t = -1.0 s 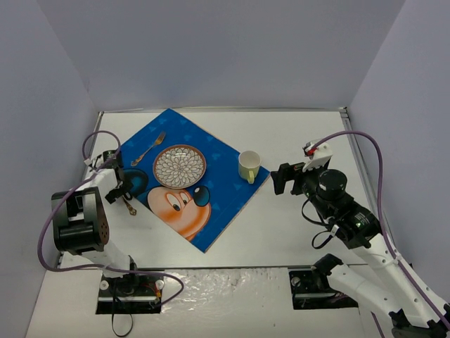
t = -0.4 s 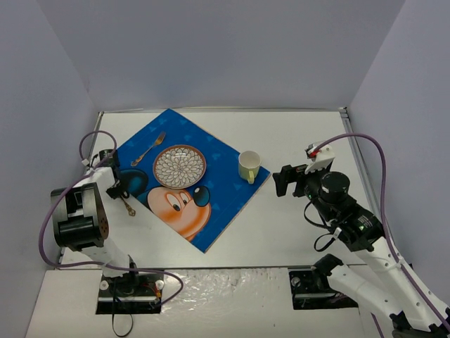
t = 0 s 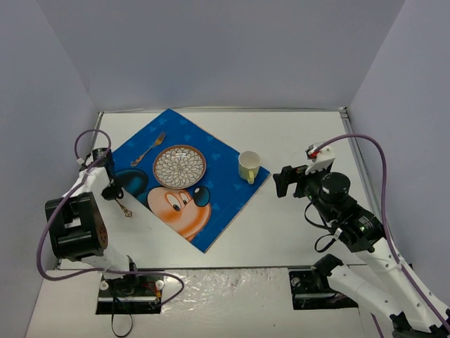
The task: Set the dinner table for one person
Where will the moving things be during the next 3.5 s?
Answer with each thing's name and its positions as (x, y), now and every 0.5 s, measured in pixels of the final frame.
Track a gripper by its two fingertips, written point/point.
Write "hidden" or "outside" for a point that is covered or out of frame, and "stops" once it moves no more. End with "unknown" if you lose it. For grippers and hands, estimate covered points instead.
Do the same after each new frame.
gold spoon: (114, 197) (188, 182) (217, 189) (220, 195) stops
robot's left gripper: (113, 196)/(114, 196) (182, 162)/(183, 162) (220, 191)/(221, 192) (223, 192)/(224, 192) (220, 196)/(221, 197) (216, 192)/(224, 197) (176, 152)/(198, 157) (84, 185)/(120, 180)
robot's right gripper: (274, 174)/(302, 167) (276, 172)/(305, 163) (278, 170)/(307, 162) (280, 169)/(310, 161) (280, 169)/(310, 162) (282, 167)/(312, 160) (313, 156)/(349, 155) (339, 163)/(378, 168)

